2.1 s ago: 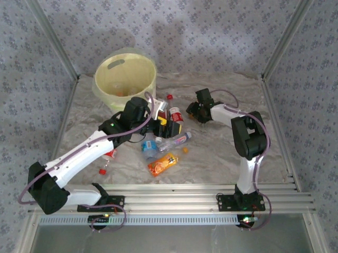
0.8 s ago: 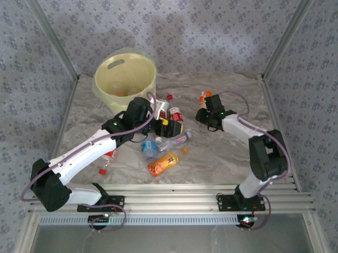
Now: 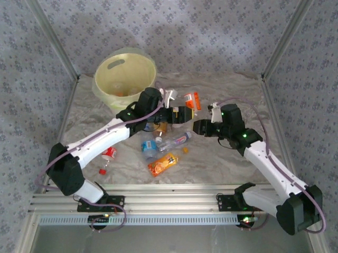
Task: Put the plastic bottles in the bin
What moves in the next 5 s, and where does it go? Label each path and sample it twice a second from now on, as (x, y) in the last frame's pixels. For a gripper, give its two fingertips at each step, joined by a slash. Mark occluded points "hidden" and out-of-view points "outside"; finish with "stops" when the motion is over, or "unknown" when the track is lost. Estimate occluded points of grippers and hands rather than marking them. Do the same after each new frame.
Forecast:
clear bottle with orange and white label: (194, 107) (185, 114) (185, 114) (181, 109) (163, 89) (145, 69) (133, 81) (137, 86) (137, 88) (136, 89) (128, 91)
robot's left gripper: (179, 115)/(193, 114) (179, 106)/(190, 103) (180, 105)/(188, 102) (180, 104)/(186, 102) (168, 83)/(174, 82) (138, 58)/(148, 60) (130, 67)/(139, 69) (136, 77)/(144, 80) (134, 81)/(148, 84) (131, 73)/(146, 76) (144, 96)/(156, 98)
robot's right gripper: (193, 126)/(199, 126) (186, 131)/(191, 131) (184, 131)/(189, 131) (182, 130)/(190, 130) (185, 119)/(196, 115) (187, 118)/(199, 114) (188, 119)/(199, 115) (188, 119)/(200, 115) (188, 119)/(200, 116) (188, 118)/(202, 116) (188, 127)/(201, 126)

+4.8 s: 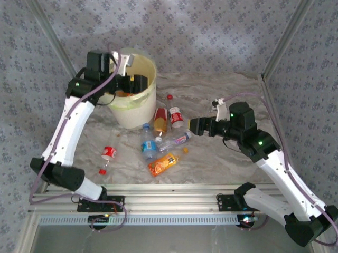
orange soda bottle: (167, 162) (167, 162) (167, 162) (167, 162) (167, 162) (167, 162) (168, 163) (176, 158) (182, 148) (183, 144) (183, 143)
robot's left gripper: (135, 80)/(148, 82) (152, 115)/(163, 118) (158, 127)/(168, 132) (157, 128)/(169, 135) (158, 129)/(169, 136) (158, 129)/(170, 137) (159, 130)/(171, 138) (162, 132)/(173, 140) (173, 142)/(182, 148) (178, 149)/(187, 155) (181, 150)/(187, 153)
robot's right gripper: (189, 122)/(203, 121) (189, 132)/(202, 133) (192, 137)/(203, 144) (188, 145)/(198, 154) (185, 146)/(191, 153) (182, 146)/(187, 153) (182, 147)/(185, 151) (192, 140)/(195, 143) (196, 125)/(199, 128) (195, 120)/(199, 123) (197, 119)/(200, 122)

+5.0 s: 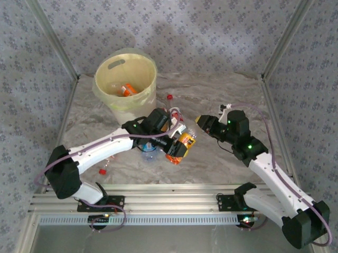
orange soda bottle: (183, 143) (184, 143) (184, 143) (179, 126) (155, 92) (133, 66) (130, 73) (130, 82) (131, 86) (132, 90) (132, 90)
robot's left gripper: (181, 149)/(187, 153) (182, 144)/(190, 149) (183, 144)/(189, 147) (178, 131)/(184, 134) (155, 95)/(161, 96) (127, 66)/(136, 67) (125, 76)/(134, 78) (125, 86)/(134, 88) (124, 87)/(137, 90) (122, 76)/(139, 79) (130, 86)/(147, 91)
robot's right gripper: (197, 119)/(200, 122) (198, 119)/(201, 121) (199, 119)/(202, 122) (199, 111)/(209, 116) (198, 108)/(209, 107) (197, 109)/(209, 108) (197, 110)/(209, 109) (197, 111)/(209, 110) (196, 111)/(208, 111) (193, 115)/(205, 115) (188, 124)/(201, 126)

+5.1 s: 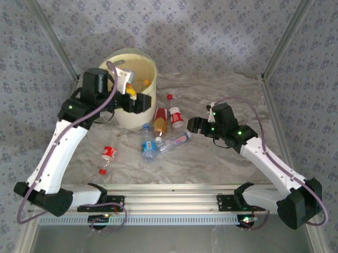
clear bottle with pink label: (174, 143) (174, 143) (174, 143) (174, 143) (174, 143) (183, 136) (185, 134) (186, 132) (185, 129) (185, 126) (159, 95)
robot's left gripper: (135, 93)/(151, 98) (150, 116)/(163, 122) (154, 121)/(166, 129) (155, 121)/(166, 130) (157, 123)/(168, 132) (160, 126)/(171, 134) (170, 128)/(181, 136) (179, 130)/(189, 136) (185, 132)/(191, 136) (182, 126)/(189, 129) (164, 95)/(172, 97)
robot's right gripper: (189, 125)/(202, 128) (194, 132)/(202, 140) (191, 130)/(196, 139) (187, 131)/(191, 139) (187, 130)/(189, 136) (195, 120)/(198, 124) (195, 113)/(199, 116) (193, 112)/(197, 114) (195, 112)/(199, 114) (195, 107)/(207, 110) (196, 108)/(208, 106)

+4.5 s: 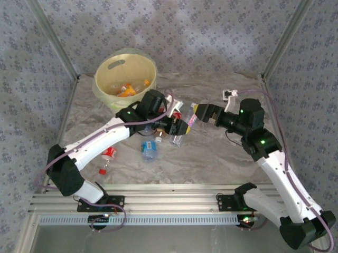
clear bottle with pink label: (185, 126) (159, 95) (133, 63) (125, 65) (121, 74) (122, 79) (126, 77) stops
robot's left gripper: (182, 125)/(189, 129) (163, 94)/(171, 96) (131, 66)/(140, 66) (120, 67)/(130, 66) (117, 77)/(128, 77) (114, 79)/(128, 79) (111, 72)/(126, 71) (122, 113)/(137, 112) (133, 141)/(150, 138) (137, 149)/(154, 145) (140, 153)/(157, 149)
robot's right gripper: (195, 107)/(207, 110) (196, 108)/(208, 106) (196, 107)/(208, 104) (197, 107)/(208, 103) (197, 107)/(208, 104) (196, 108)/(208, 105) (196, 109)/(208, 106) (193, 113)/(204, 111) (189, 117)/(200, 114) stops

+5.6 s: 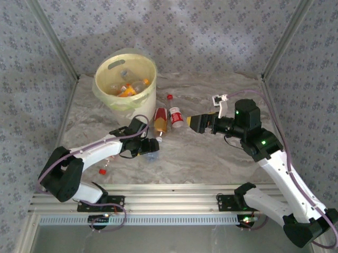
water bottle with blue label: (150, 144) (151, 145) (161, 142) (161, 108) (156, 90) (146, 83) (137, 75) (135, 74) (135, 75) (138, 76) (141, 77)
cream plastic bin: (127, 90) (127, 90) (127, 90) (127, 90) (127, 90) (127, 90) (127, 90) (127, 90) (128, 89) (131, 87) (135, 85)
robot's left gripper: (143, 152)/(156, 148) (144, 153)/(156, 150) (153, 150)/(164, 150) (158, 119)/(168, 121) (140, 82)/(151, 82) (126, 73)/(139, 75) (125, 80)/(138, 83) (124, 81)/(140, 84) (122, 78)/(135, 79) (126, 79)/(135, 79) (137, 81)/(149, 83)

